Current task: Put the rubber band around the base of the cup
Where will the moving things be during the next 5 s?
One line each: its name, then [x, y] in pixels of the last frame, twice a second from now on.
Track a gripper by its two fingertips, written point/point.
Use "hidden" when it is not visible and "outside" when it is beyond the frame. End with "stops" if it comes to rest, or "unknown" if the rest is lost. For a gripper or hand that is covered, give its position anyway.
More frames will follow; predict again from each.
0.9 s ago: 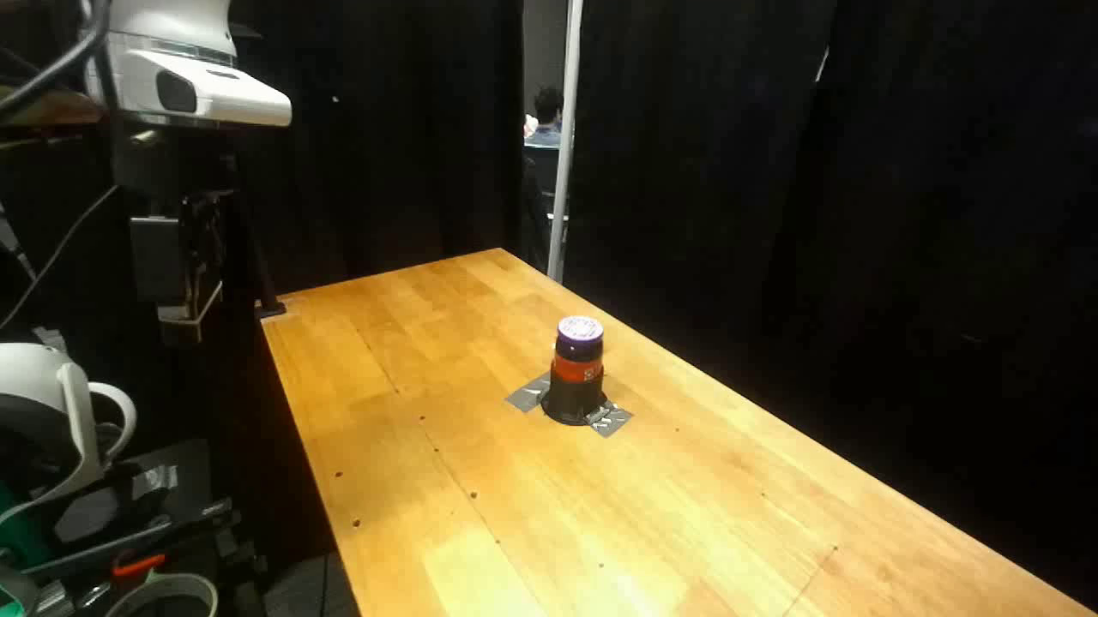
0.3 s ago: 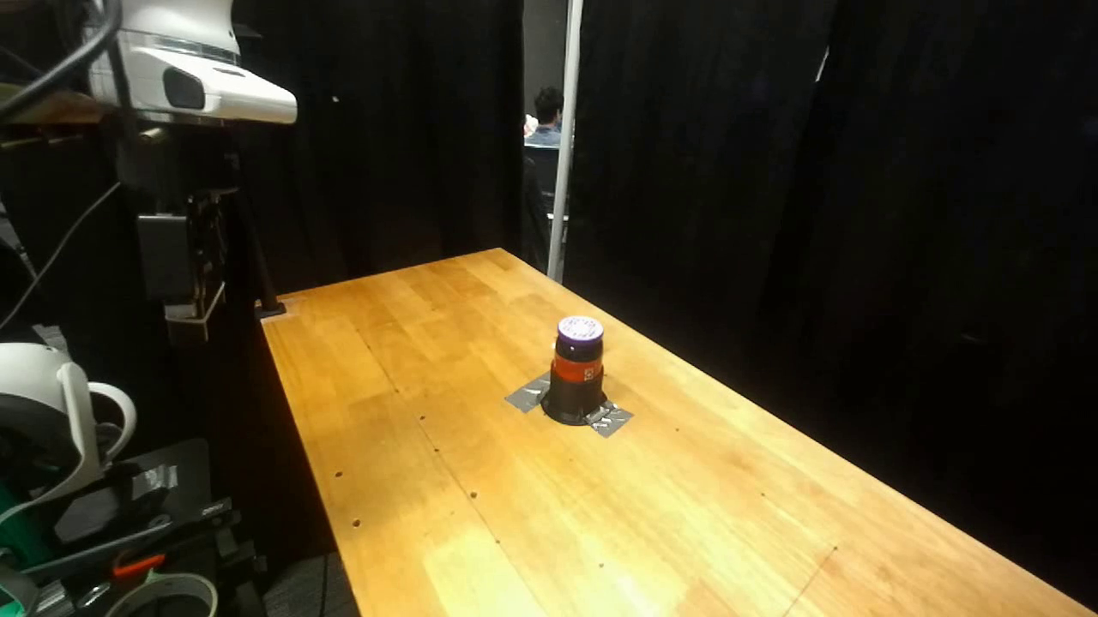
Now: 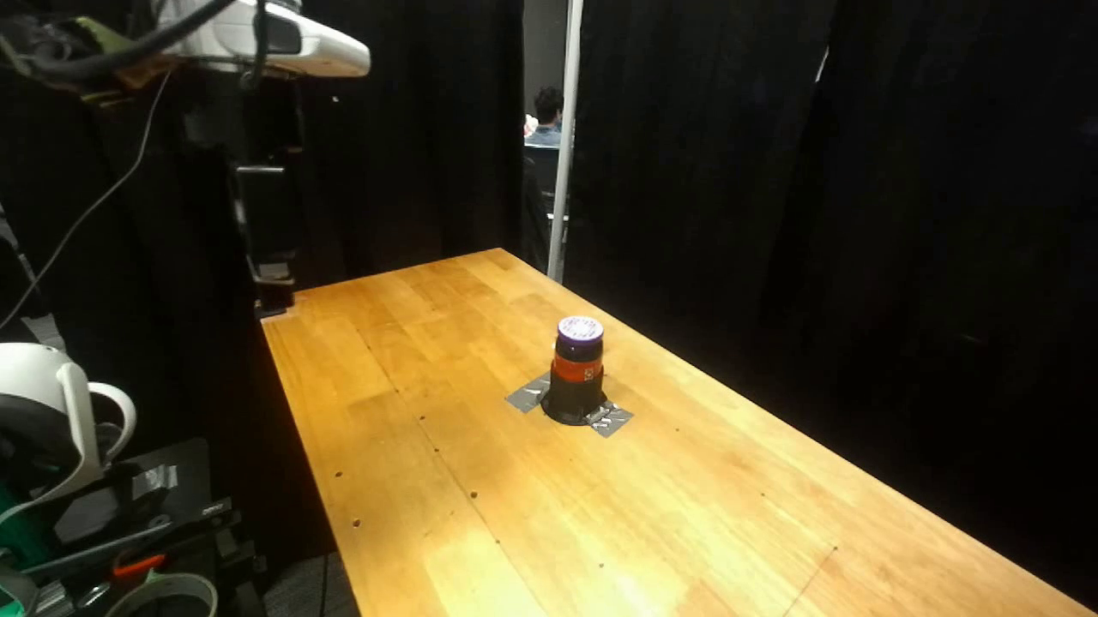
rubber band: [273, 273] [441, 235] [559, 237] [606, 262] [610, 288] [607, 311] [589, 327] [578, 335] [571, 340] [564, 345] [562, 351]
gripper: [282, 305]/[271, 279] [480, 257]/[428, 235] [586, 269]/[533, 246] [633, 291]/[581, 267] [632, 316]/[584, 287] [624, 345]/[580, 315] [607, 359]/[564, 329] [585, 364]/[539, 336] [590, 376]/[541, 353] [585, 368]/[539, 349] [565, 375]/[530, 360]

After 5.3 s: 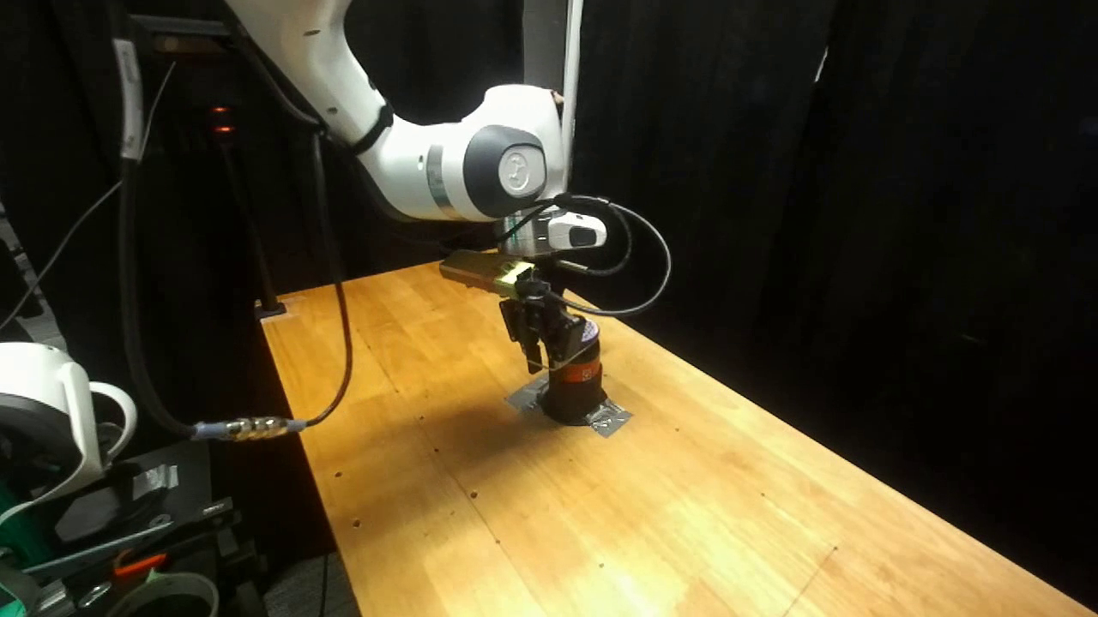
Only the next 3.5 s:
gripper: [557, 380]/[535, 370] [533, 398]/[529, 396] [549, 376]/[543, 374] [554, 348]/[548, 347] [551, 343]/[546, 341] [536, 329]/[530, 328] [488, 375]/[482, 374] [474, 495]/[446, 479]

